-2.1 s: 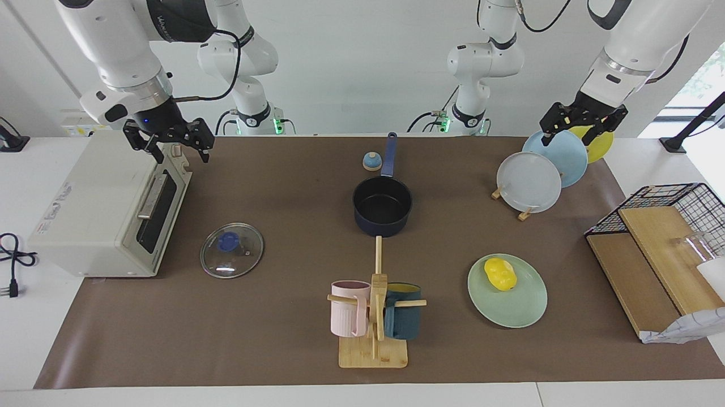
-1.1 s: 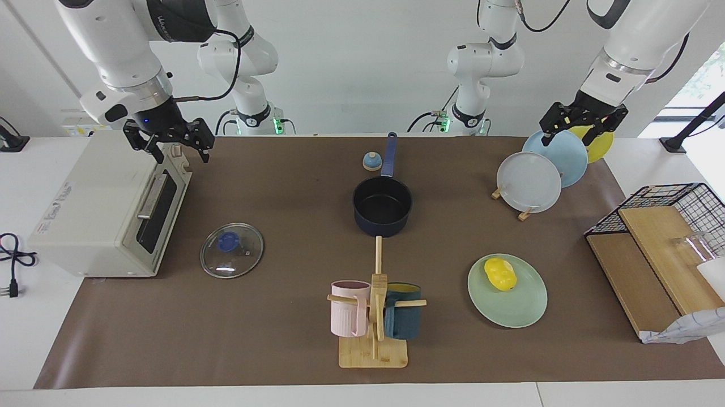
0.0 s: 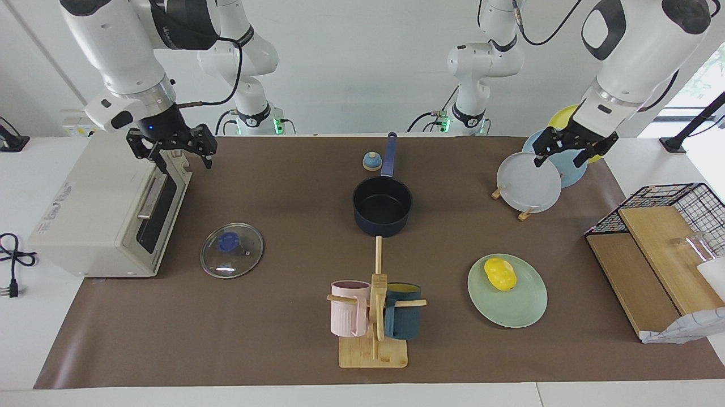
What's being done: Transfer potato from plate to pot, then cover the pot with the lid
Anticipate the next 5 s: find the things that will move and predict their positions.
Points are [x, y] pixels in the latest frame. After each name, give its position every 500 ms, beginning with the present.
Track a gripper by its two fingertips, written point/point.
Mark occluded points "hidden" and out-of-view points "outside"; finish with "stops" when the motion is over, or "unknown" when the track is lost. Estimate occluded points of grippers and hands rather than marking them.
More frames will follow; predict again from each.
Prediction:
yellow potato: [500, 274] [500, 274] [500, 274] [500, 274] [501, 273] [500, 260] [475, 195] [412, 176] [390, 194] [385, 206] [382, 206]
glass lid with blue knob: [231, 250] [231, 250] [231, 250] [231, 250] [231, 250] [231, 250] [231, 250] [231, 250] [250, 245] [294, 228] [313, 221]
robot's left gripper: [539, 179]/[576, 178] [522, 254]/[555, 253] [503, 277]/[535, 273] [496, 280]/[527, 274] [495, 281]/[522, 276] [502, 270]/[523, 266] [462, 189]/[485, 185] [390, 183]/[412, 182] [379, 201]/[400, 201] [374, 212]/[394, 212] [372, 212]/[391, 212]
robot's right gripper: [168, 177]/[210, 174] [195, 232]/[232, 225] [213, 240]/[248, 232] [207, 247]/[240, 238] [211, 251]/[243, 241] [211, 250]/[244, 241] [215, 250]/[241, 241] [219, 249]/[241, 242] [240, 242]/[262, 234] [279, 225]/[302, 218] [300, 217]/[323, 211]

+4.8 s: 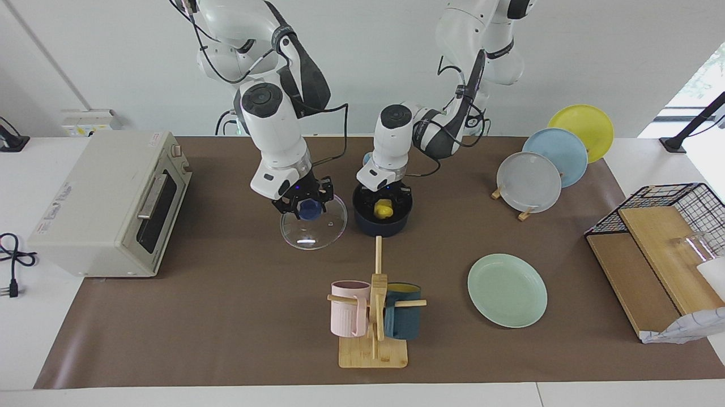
glass lid with blue knob: [314, 220] [313, 222] [314, 221] [333, 215] [376, 197] [382, 198] stops
robot's left gripper: [373, 212]/[393, 213] [371, 211]/[391, 212] [379, 207]/[410, 207] [453, 176]/[488, 176] [540, 151]/[577, 150] [550, 141]/[589, 141] [543, 147]/[581, 147] [543, 146]/[582, 146] stops
robot's right gripper: [299, 218]/[322, 211] [299, 218]/[322, 211] [300, 218]/[323, 211] [315, 213]/[338, 207] [364, 191]/[386, 188] [374, 193]/[395, 190] [373, 195]/[394, 192] [373, 194]/[394, 191] [372, 195]/[393, 192] [367, 193]/[398, 190] [339, 189]/[375, 188]

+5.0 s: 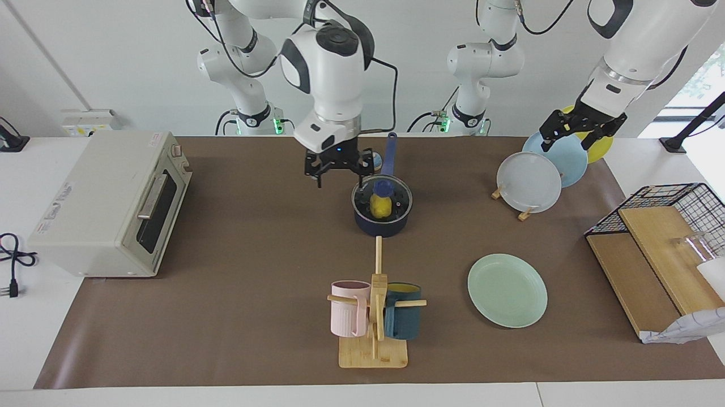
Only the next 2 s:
robot's right gripper: [331, 188]/[367, 188] [211, 161]/[254, 162] [189, 158]/[230, 161] [182, 158]/[223, 160] [165, 160]/[206, 163]

